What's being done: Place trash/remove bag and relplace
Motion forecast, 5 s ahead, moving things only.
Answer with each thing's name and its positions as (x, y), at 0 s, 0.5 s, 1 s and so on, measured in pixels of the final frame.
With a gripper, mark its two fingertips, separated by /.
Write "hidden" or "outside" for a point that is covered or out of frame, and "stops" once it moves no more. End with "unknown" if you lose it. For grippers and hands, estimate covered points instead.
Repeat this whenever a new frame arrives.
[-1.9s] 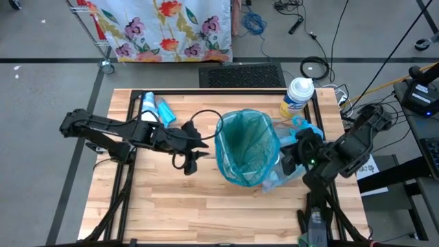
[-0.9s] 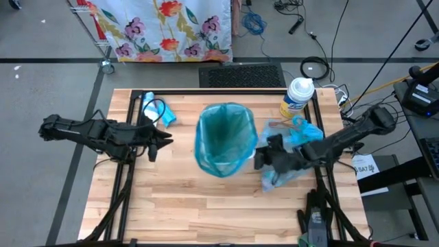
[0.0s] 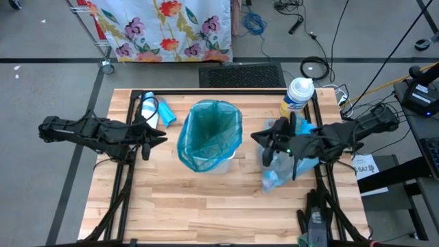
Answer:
robot's left gripper: (168, 135)/(170, 140) (168, 136)/(170, 140) (169, 136)/(170, 139) (169, 136)/(170, 139) (169, 136)/(170, 139) (169, 136)/(170, 139) (169, 134)/(171, 137) (170, 135)/(173, 138) (170, 135)/(172, 139) (173, 127)/(174, 133) (173, 127)/(175, 133)
robot's right gripper: (252, 135)/(252, 135) (251, 145)/(252, 141) (243, 150)/(243, 144) (239, 148)/(240, 143) (237, 145)/(237, 144) (241, 155)/(241, 155) (236, 161)/(236, 161) (240, 160)/(240, 159) (246, 158)/(248, 151) (247, 155)/(250, 151) (256, 150)/(261, 147)

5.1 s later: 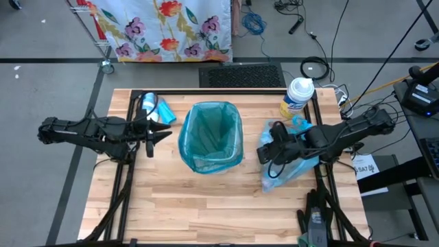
robot's left gripper: (173, 127)/(175, 133) (173, 130)/(174, 135) (173, 128)/(173, 128) (182, 130)/(182, 130) (181, 128)/(181, 128) (183, 123)/(183, 123) (191, 134)/(191, 134) (189, 141)/(189, 141) (182, 137)/(182, 137) (175, 137)/(175, 137) (183, 149)/(183, 149)
robot's right gripper: (259, 149)/(265, 147) (258, 148)/(264, 146) (252, 132)/(252, 132) (239, 130)/(239, 130) (239, 137)/(239, 137) (241, 130)/(241, 130) (234, 135)/(234, 135) (235, 137)/(235, 137) (240, 134)/(240, 134) (240, 142)/(240, 142) (233, 147)/(233, 147)

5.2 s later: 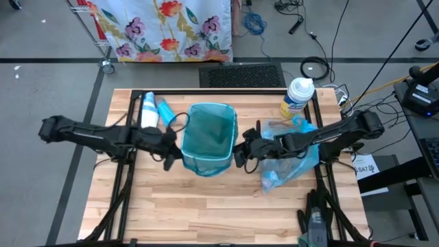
robot's left gripper: (188, 156)/(188, 156) (187, 157)/(187, 157) (180, 151)/(180, 152) (178, 150)/(177, 151) (173, 151)/(173, 152) stops
robot's right gripper: (231, 149)/(231, 149) (236, 148)/(236, 148) (246, 143)/(246, 143) (252, 146)/(252, 146) (258, 148)/(258, 148) (266, 144)/(266, 144) (267, 146)/(267, 146) (273, 149)/(273, 149) stops

